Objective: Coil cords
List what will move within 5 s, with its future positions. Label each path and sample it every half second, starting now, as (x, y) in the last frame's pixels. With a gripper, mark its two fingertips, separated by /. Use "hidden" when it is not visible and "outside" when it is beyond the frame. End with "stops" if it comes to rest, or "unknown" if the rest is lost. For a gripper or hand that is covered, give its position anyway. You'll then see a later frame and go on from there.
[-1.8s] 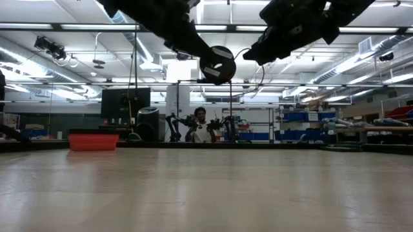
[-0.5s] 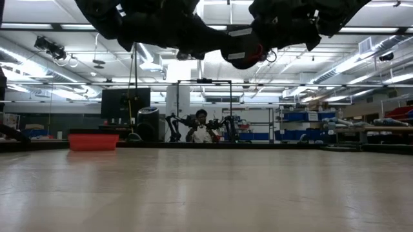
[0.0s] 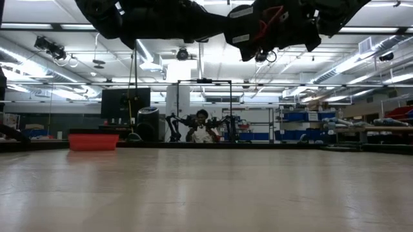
black spool with white labels: (247, 28) (246, 34) (243, 51) (242, 54) (242, 51) (243, 47) stops
red cord: (264, 27) (263, 35) (258, 47) (258, 48) (256, 58) (253, 78) (251, 93) (249, 96) (246, 99) stops
robot's left gripper: (238, 23)/(238, 23) (237, 26)/(236, 25) (235, 43)/(235, 43) (234, 48)/(234, 48) (235, 48)/(234, 48) (237, 39)/(237, 39) (236, 38)/(236, 38) (236, 40)/(236, 40) stops
robot's right gripper: (232, 35)/(228, 39) (232, 45)/(229, 48) (230, 46)/(229, 51) (219, 36)/(219, 41) (213, 29)/(214, 34) (204, 39)/(205, 44) (242, 92)/(242, 95) (258, 116)/(256, 119) (256, 124)/(253, 124) (260, 132)/(259, 132) (253, 124)/(252, 123)

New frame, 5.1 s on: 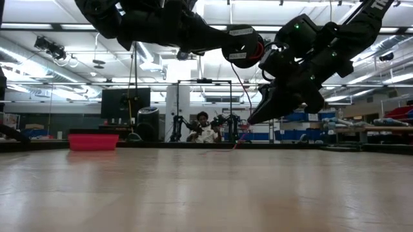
black spool with white labels: (243, 46) (243, 49) (230, 81) (226, 82) (236, 35) (242, 22) (236, 50) (230, 71) (230, 61) (236, 34) (241, 29)
red cord: (245, 95) (245, 98) (240, 107) (239, 93) (244, 70) (250, 68) (249, 73) (246, 75) (241, 65) (245, 39) (247, 38)
robot's left gripper: (236, 40)/(236, 40) (236, 41)/(236, 40) (226, 73)/(226, 72) (219, 78)/(219, 78) (228, 31)/(227, 31) (235, 11)/(235, 11) (231, 50)/(231, 50) (225, 66)/(225, 66) (223, 54)/(223, 53) (229, 32)/(228, 31) (233, 19)/(233, 19)
robot's right gripper: (252, 123)/(251, 122) (252, 123)/(252, 123) (260, 107)/(260, 107) (259, 67)/(259, 67) (249, 74)/(249, 74) (265, 91)/(265, 91) (277, 82)/(277, 82) (269, 55)/(269, 55) (258, 46)/(258, 46) (231, 48)/(231, 48) (228, 47)/(228, 47)

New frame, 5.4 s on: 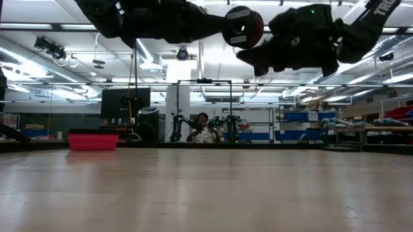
black spool with white labels: (243, 28) (242, 32) (241, 36) (239, 42) (232, 63) (223, 88) (227, 89) (231, 70) (235, 51) (236, 39) (236, 40)
red cord: (249, 41) (245, 47) (242, 53) (241, 58) (238, 75) (230, 93) (231, 95) (236, 75) (240, 56) (241, 45) (241, 46)
robot's left gripper: (235, 22)/(235, 22) (235, 29)/(235, 29) (235, 31)/(235, 31) (234, 34)/(234, 35) (228, 58)/(228, 58) (217, 84)/(217, 84) (223, 84)/(223, 84) (229, 63)/(229, 63) (231, 46)/(232, 46) (232, 35)/(232, 35) (232, 35)/(232, 35)
robot's right gripper: (240, 52)/(238, 53) (238, 76)/(236, 77) (241, 75)/(240, 76) (239, 82)/(239, 82) (246, 91)/(246, 91) (246, 86)/(246, 86) (252, 115)/(252, 116) (247, 103)/(247, 104) (241, 85)/(241, 88) (237, 72)/(237, 75) (231, 80)/(230, 82)

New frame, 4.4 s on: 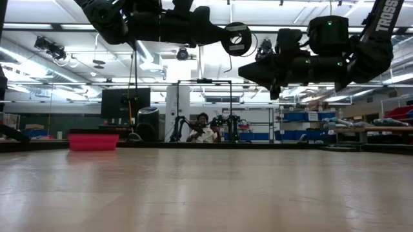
black spool with white labels: (236, 39) (236, 40) (236, 41) (236, 41) (236, 42) (236, 43) (236, 43) (233, 51) (228, 66) (222, 81) (223, 87)
red cord: (241, 45) (241, 46) (241, 46) (241, 47) (241, 48) (241, 48) (241, 48) (238, 55) (234, 66) (230, 78) (231, 83)
robot's left gripper: (232, 35)/(232, 35) (232, 35)/(233, 35) (232, 36)/(233, 36) (232, 36)/(233, 36) (232, 38)/(233, 38) (232, 38)/(233, 38) (232, 38)/(233, 38) (232, 39)/(233, 39) (225, 61)/(225, 61) (214, 82)/(214, 82) (219, 81)/(219, 81)
robot's right gripper: (239, 71)/(239, 74) (231, 81)/(230, 83) (231, 82)/(230, 85) (228, 76)/(227, 80) (227, 73)/(225, 77) (226, 74)/(225, 77) (223, 68)/(223, 71) (226, 77)/(226, 77) (239, 89)/(239, 89) (253, 82)/(253, 82) (249, 66)/(249, 66)

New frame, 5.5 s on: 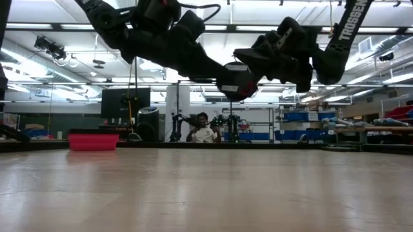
black spool with white labels: (236, 82) (244, 66) (250, 54) (253, 46) (253, 43) (253, 45) (251, 56) (243, 84) (228, 115) (219, 127) (211, 137)
red cord: (241, 82) (252, 69) (259, 59) (262, 51) (263, 48) (264, 50) (261, 61) (252, 87) (236, 119) (225, 129) (216, 138)
robot's left gripper: (229, 76)/(229, 76) (241, 58)/(241, 58) (243, 49)/(243, 48) (244, 43)/(244, 42) (246, 39)/(246, 38) (246, 42)/(246, 42) (245, 41)/(245, 41) (239, 75)/(239, 75) (222, 109)/(222, 109) (204, 127)/(204, 127) (208, 132)/(208, 132)
robot's right gripper: (237, 53)/(237, 53) (234, 59)/(234, 59) (236, 61)/(232, 65) (234, 66)/(232, 70) (242, 69)/(239, 72) (265, 68)/(261, 72) (270, 106)/(268, 111) (265, 115)/(264, 118) (260, 106)/(258, 109) stops

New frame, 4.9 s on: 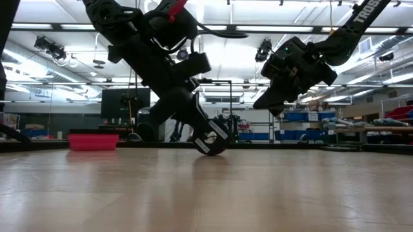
black spool with white labels: (212, 137) (210, 138) (209, 138) (209, 138) (208, 138) (219, 138) (232, 138) (232, 138) (229, 138) stops
red cord: (216, 138) (215, 138) (214, 139) (214, 139) (215, 140) (228, 142) (243, 145) (244, 145) (242, 145) stops
robot's left gripper: (208, 132)/(208, 133) (207, 132)/(207, 133) (206, 130)/(205, 135) (207, 125)/(205, 132) (206, 122)/(204, 130) (206, 92)/(205, 97) (201, 69)/(201, 71) (191, 35)/(188, 31) (134, 12)/(127, 3) (120, 43)/(112, 36) (97, 70)/(87, 62)
robot's right gripper: (257, 104)/(256, 106) (257, 104)/(256, 107) (258, 105)/(257, 108) (258, 105)/(257, 108) (258, 106)/(257, 108) (258, 106)/(256, 108) (262, 115)/(262, 116) (275, 32)/(273, 35) outside outside/(366, 2) (361, 5)/(357, 9)

